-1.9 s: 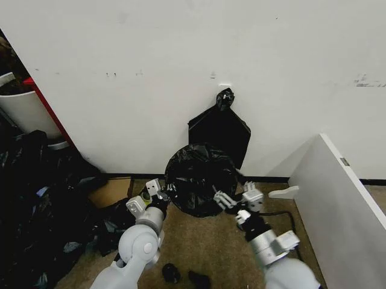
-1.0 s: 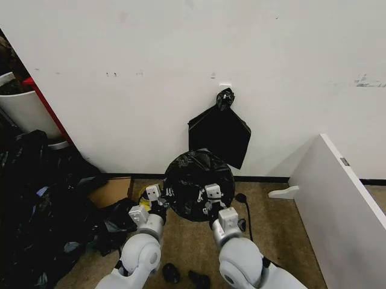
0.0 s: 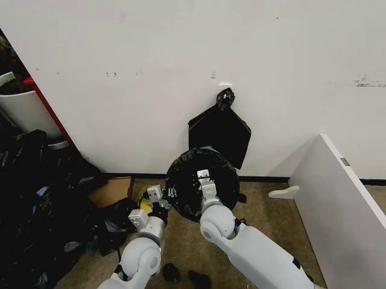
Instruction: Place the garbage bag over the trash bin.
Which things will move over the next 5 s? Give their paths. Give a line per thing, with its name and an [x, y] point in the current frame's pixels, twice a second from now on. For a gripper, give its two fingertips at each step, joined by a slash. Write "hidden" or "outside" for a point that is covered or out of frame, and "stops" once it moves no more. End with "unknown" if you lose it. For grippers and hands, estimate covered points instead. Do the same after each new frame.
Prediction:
black garbage bag: [203, 185] [212, 186] [224, 188] [233, 190] [231, 191] [229, 193] [223, 189] [217, 186] [212, 186] [209, 198] [213, 202]
white trash bin: [203, 184] [212, 186] [224, 187] [233, 189] [231, 191] [229, 192] [223, 189] [217, 185] [212, 184] [210, 193] [215, 194]
robot's left gripper: [174, 180]/[174, 180] [173, 177]/[173, 177] [199, 180]/[199, 180] [206, 184]/[207, 184] [201, 185]/[202, 185] [200, 182]/[200, 182] [200, 181]/[200, 181] [190, 176]/[190, 176] [183, 177]/[183, 177] [183, 180]/[183, 180] [187, 181]/[188, 181]
robot's right gripper: [200, 173]/[199, 173] [197, 172]/[197, 172] [224, 176]/[224, 176] [233, 171]/[233, 171] [230, 176]/[230, 176] [219, 190]/[219, 190] [228, 184]/[228, 184] [221, 183]/[221, 183] [208, 163]/[197, 171] [226, 148]/[213, 172] [237, 151]/[226, 171]

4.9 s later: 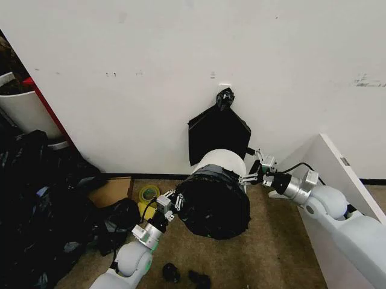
black garbage bag: [213, 202] [215, 201] [199, 190] [184, 179] [176, 172] [178, 172] [179, 173] [185, 175] [187, 178] [187, 200] [187, 212]
white trash bin: [214, 194] [217, 193] [201, 185] [184, 178] [176, 173] [179, 172] [180, 174] [186, 175] [187, 179] [187, 201] [187, 213]
robot's left gripper: [187, 181]/[187, 182] [189, 181]/[189, 181] [179, 181]/[179, 181] [161, 188]/[161, 188] [153, 187]/[153, 187] [155, 186]/[155, 185] [156, 187]/[156, 186] [162, 189]/[162, 189] [161, 187]/[161, 187] [164, 209]/[164, 209] [163, 217]/[166, 216]
robot's right gripper: [237, 149]/[225, 169] [243, 148]/[230, 166] [245, 134]/[230, 147] [236, 156]/[215, 167] [237, 173]/[216, 184] [243, 175]/[223, 186] [236, 175]/[219, 186] [237, 180]/[220, 193] [235, 187]/[223, 208] [244, 159]/[222, 171] [247, 157]/[224, 169]

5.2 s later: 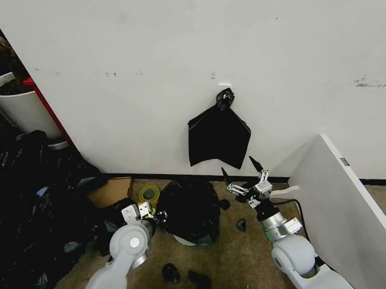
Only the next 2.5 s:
robot's left gripper: [160, 216]/[166, 213] [140, 210]/[159, 201] [144, 221]/[163, 211] [132, 181]/[154, 173] [129, 157]/[157, 158] [132, 160]/[157, 159]
robot's right gripper: [248, 158]/[225, 169] [250, 158]/[227, 168] [251, 159]/[227, 169] [256, 158]/[232, 165] [291, 157]/[262, 155] [303, 158]/[273, 157]

